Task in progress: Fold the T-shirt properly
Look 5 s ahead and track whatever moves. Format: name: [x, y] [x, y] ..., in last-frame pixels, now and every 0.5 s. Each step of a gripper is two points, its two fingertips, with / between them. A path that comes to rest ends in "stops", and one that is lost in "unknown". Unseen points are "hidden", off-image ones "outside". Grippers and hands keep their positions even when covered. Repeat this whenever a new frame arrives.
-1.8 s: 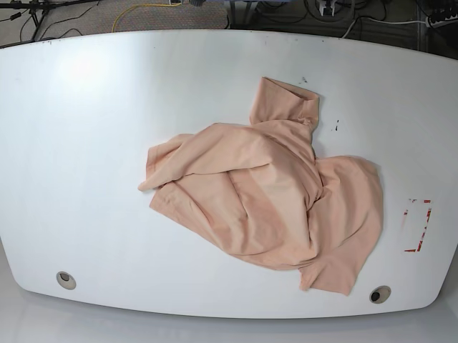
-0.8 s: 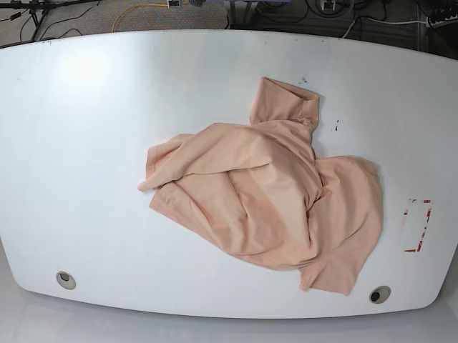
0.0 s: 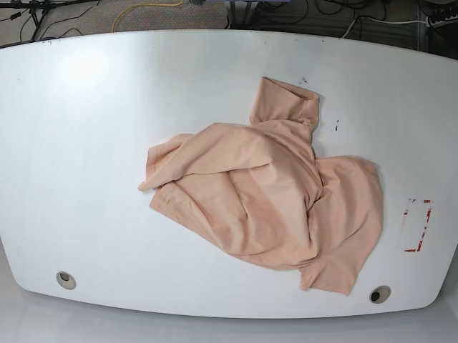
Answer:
robot's left gripper: outside outside outside outside outside outside [374, 2]/outside [373, 25]/[349, 20] [381, 38]/[354, 33] [397, 70]/[368, 67] [400, 96]/[371, 94]
robot's right gripper: outside outside outside outside outside outside outside outside [144, 0]/outside [154, 39]/[130, 41] [149, 89]/[125, 89]

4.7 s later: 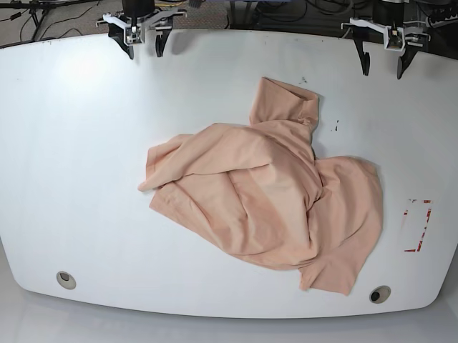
robot's left gripper: [397, 83]/[368, 80] [405, 105]/[376, 104] [408, 121]/[379, 119] [405, 128]/[375, 127] [402, 124]/[372, 123] [403, 123]/[374, 122] [403, 123]/[374, 122] [403, 124]/[374, 123] stops
robot's right gripper: [155, 62]/[132, 63] [147, 97]/[124, 95] [154, 124]/[131, 123] [142, 157]/[118, 155] [130, 189]/[107, 185] [133, 208]/[110, 203] [139, 207]/[114, 203] [167, 200]/[143, 199] [169, 197]/[145, 197] [175, 185]/[152, 187] [170, 177]/[157, 177]

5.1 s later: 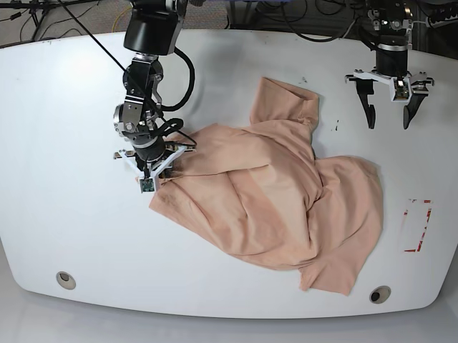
robot's left gripper: [405, 127]/[375, 127] [406, 128]/[376, 128] [406, 133]/[376, 133] [401, 140]/[370, 140] [396, 139]/[366, 139] [400, 142]/[369, 142] [400, 173]/[369, 174] [407, 186]/[377, 188] [412, 199]/[378, 202] [406, 174]/[373, 175] [408, 173]/[374, 173]
robot's right gripper: [167, 175]/[162, 175] [165, 159]/[164, 159] [149, 150]/[148, 150] [140, 151]/[140, 151] [129, 140]/[128, 140] [123, 132]/[122, 132] [129, 125]/[129, 125] [136, 122]/[119, 124] [142, 126]/[126, 128] [169, 130]/[139, 133] [153, 135]/[125, 135]

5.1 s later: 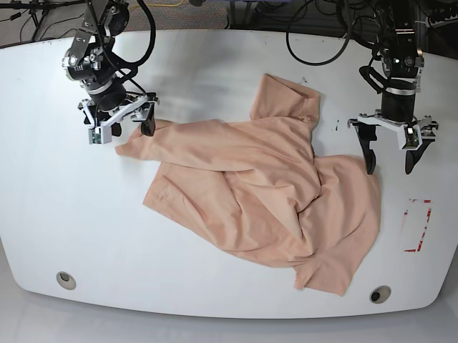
robot's left gripper: [408, 173]/[374, 173] [407, 170]/[373, 171] [404, 169]/[372, 169] [406, 168]/[374, 169] [407, 169]/[374, 170] [411, 167]/[378, 168] [410, 168]/[377, 169] [411, 167]/[378, 168] [410, 163]/[377, 164] [410, 162]/[376, 162] [408, 160]/[375, 161]
robot's right gripper: [150, 136]/[122, 135] [157, 135]/[130, 136] [163, 134]/[138, 134] [161, 127]/[143, 127] [159, 129]/[149, 129] [157, 129]/[135, 130] [144, 124]/[134, 124] [135, 125]/[135, 125] [106, 126]/[106, 126] [114, 127]/[113, 127] [134, 126]/[133, 126]

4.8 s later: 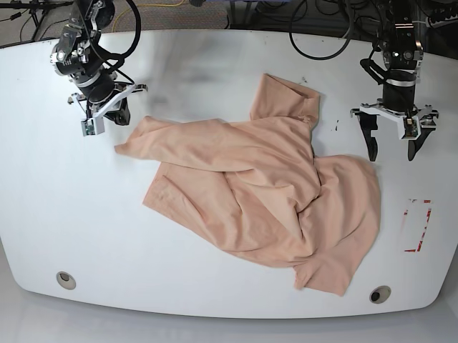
robot's left gripper: [410, 160]/[376, 161] [396, 159]/[363, 158] [405, 162]/[371, 162] [404, 164]/[371, 165] [392, 163]/[360, 163] [396, 155]/[365, 159] [391, 147]/[359, 149] [389, 147]/[356, 150] [389, 136]/[358, 142] [392, 138]/[362, 144] [394, 140]/[364, 146]
robot's right gripper: [127, 125]/[127, 125] [133, 142]/[125, 142] [142, 164]/[119, 165] [149, 159]/[124, 160] [151, 147]/[125, 149] [141, 145]/[115, 146] [129, 128]/[102, 128] [132, 123]/[108, 123] [134, 135]/[109, 136] [138, 126]/[113, 127] [143, 130]/[117, 132]

